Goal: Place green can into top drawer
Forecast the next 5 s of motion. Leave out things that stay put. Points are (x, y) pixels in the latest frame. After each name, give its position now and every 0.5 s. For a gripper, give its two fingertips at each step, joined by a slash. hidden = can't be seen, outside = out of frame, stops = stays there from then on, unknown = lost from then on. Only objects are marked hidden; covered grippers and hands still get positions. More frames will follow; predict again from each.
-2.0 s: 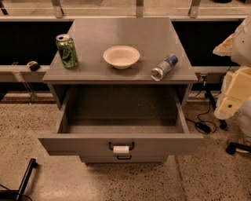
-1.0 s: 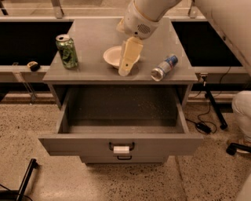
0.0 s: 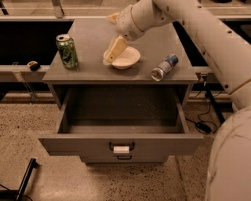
green soda can: (67, 51) (67, 51) (67, 51) (67, 51) (67, 51) (64, 51) (69, 45) (83, 42) (104, 50) (109, 64) (112, 69)
robot gripper: (106, 63)/(107, 18) (89, 56)/(96, 16) (70, 53)/(82, 18) (64, 57)/(75, 27) (57, 61)/(68, 35) (53, 56)/(64, 37) (59, 50)/(69, 31) (74, 48)/(83, 26) (94, 56)/(104, 32) (97, 69)/(107, 47) (100, 73)/(109, 50)

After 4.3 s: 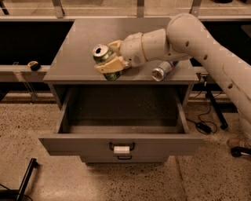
green soda can: (107, 62) (111, 67) (117, 80) (121, 84) (123, 94) (126, 106) (127, 109) stops
robot gripper: (96, 68)/(107, 46) (99, 72)/(108, 49) (105, 84)/(115, 62) (108, 90)/(120, 68) (112, 99)/(123, 79) (115, 110)/(125, 92) (118, 113)/(127, 96) (118, 113)/(128, 97) (117, 114)/(127, 98) stops

